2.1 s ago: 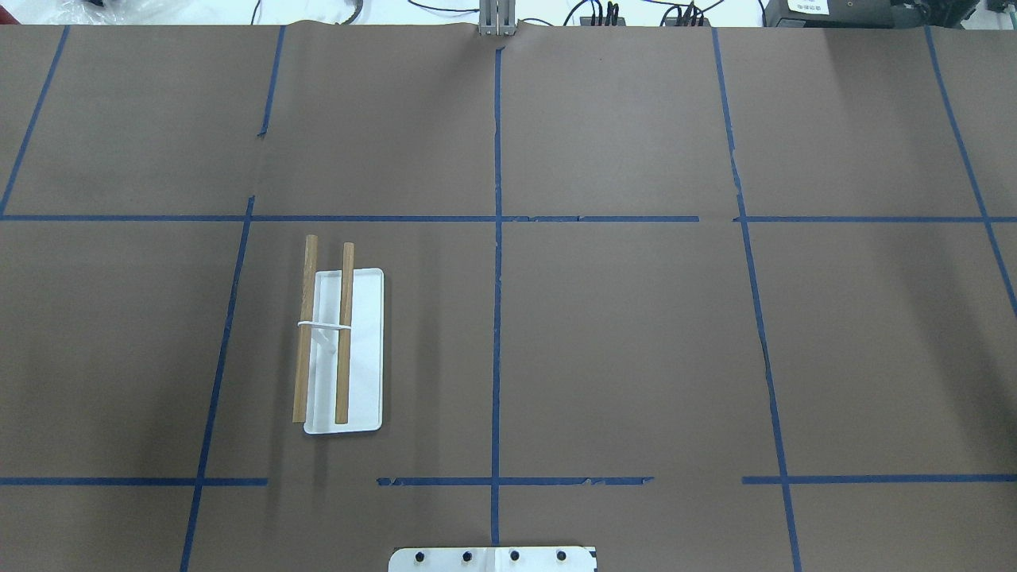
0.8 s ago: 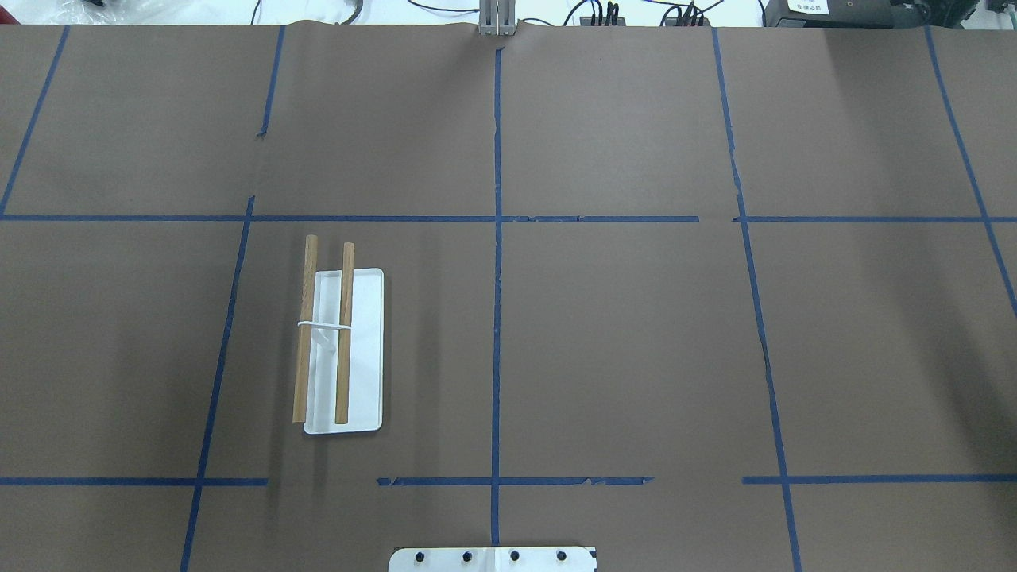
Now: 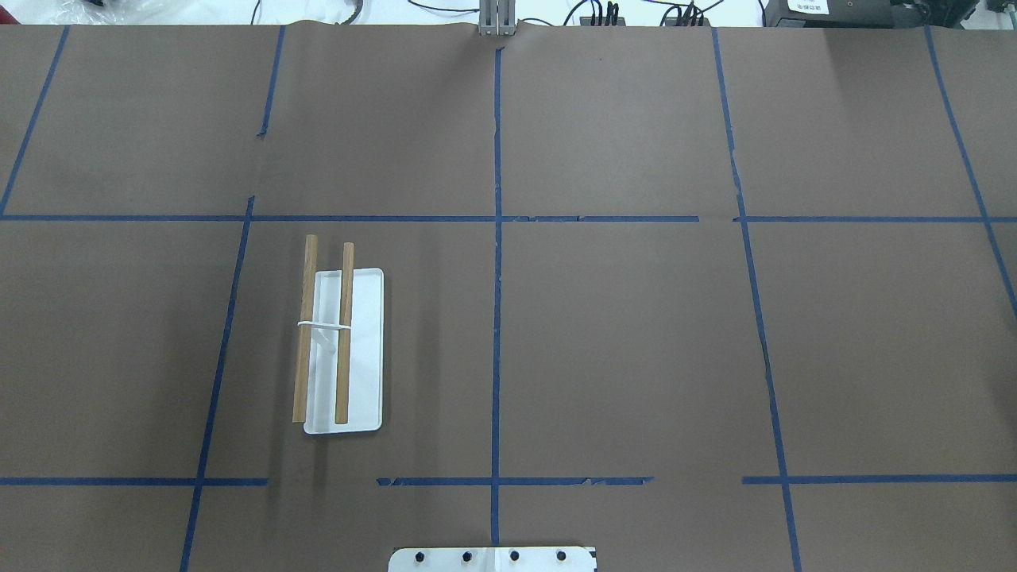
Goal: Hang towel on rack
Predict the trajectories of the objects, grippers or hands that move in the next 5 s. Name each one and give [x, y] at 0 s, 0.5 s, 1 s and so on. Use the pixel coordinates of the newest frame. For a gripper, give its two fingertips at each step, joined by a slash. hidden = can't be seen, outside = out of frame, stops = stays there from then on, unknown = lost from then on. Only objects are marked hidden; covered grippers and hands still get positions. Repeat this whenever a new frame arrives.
purple towel: hidden hidden hidden hidden hidden hidden [979, 262] [847, 238] [716, 214] [622, 208] [559, 215]
robot's left gripper: outside outside outside outside outside outside outside outside/[15, 123] [140, 104]/[188, 93] [330, 138]/[370, 104] [416, 165]/[452, 122]
robot's right gripper: outside outside outside outside outside outside outside [1001, 143]/[1002, 142] [780, 147]/[781, 146] [631, 167]/[633, 167] [572, 166]/[573, 165]

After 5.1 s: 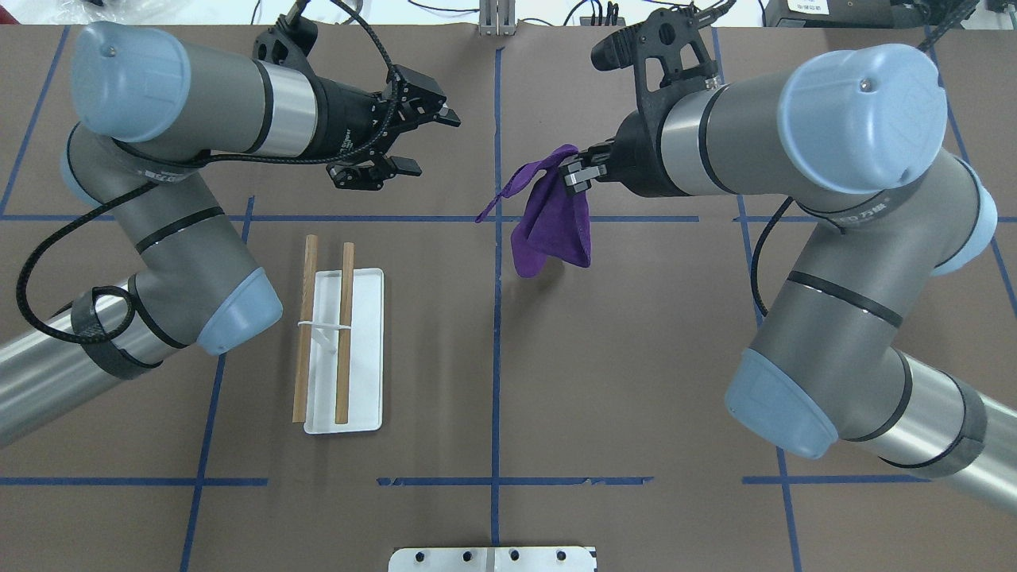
purple towel: [551, 216] [534, 206] [528, 198] [526, 192] [523, 188] [524, 188] [526, 189] [527, 191] [520, 227] [475, 249] [421, 279]
robot's left gripper: [421, 167]/[456, 122] [458, 172]/[492, 115] [481, 172]/[514, 112] [484, 173]/[516, 112] [482, 180]/[515, 119] [485, 181]/[515, 126] [493, 164]/[500, 153] [492, 162]/[496, 155] [492, 157]/[493, 156] [454, 176]/[454, 175] [346, 238]/[347, 237]
robot's right gripper: [567, 165]/[569, 164] [544, 153]/[545, 153] [531, 142]/[532, 141] [526, 136]/[528, 136] [526, 130]/[527, 130] [526, 129]/[527, 129] [530, 130]/[531, 129] [533, 132]/[534, 132] [535, 153]/[560, 146] [594, 173]/[662, 157] [739, 184]/[805, 156]

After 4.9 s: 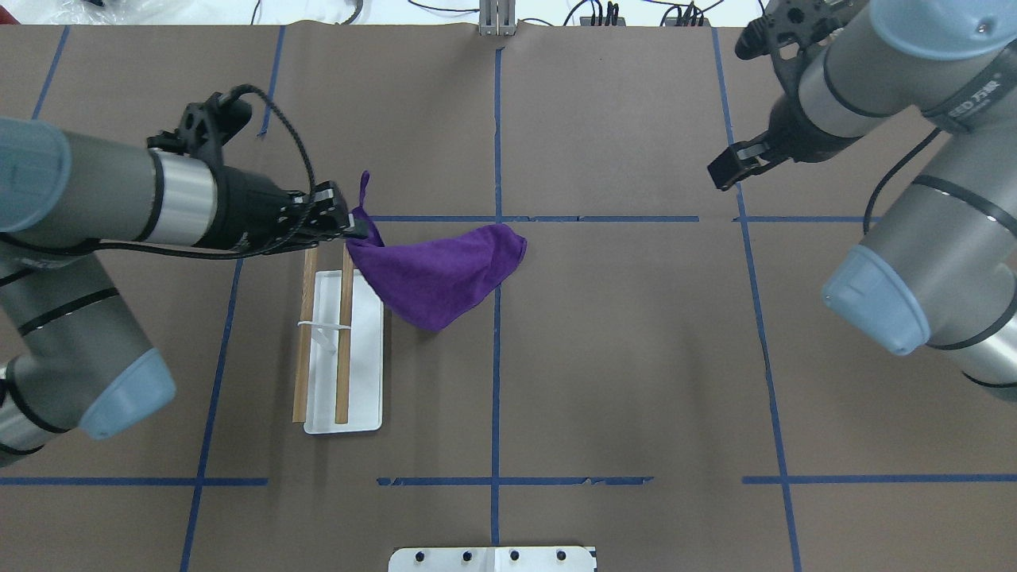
purple towel: [437, 272] [359, 286] [337, 289] [347, 291] stops
robot's left gripper: [367, 228]/[368, 228] [231, 255]/[232, 255] [195, 249]/[196, 249] [130, 223]/[168, 231] outside/[15, 183] outside outside outside outside outside outside
robot's right gripper: [716, 181]/[782, 155] [843, 195]/[909, 165] [953, 215]/outside outside outside outside outside outside stops

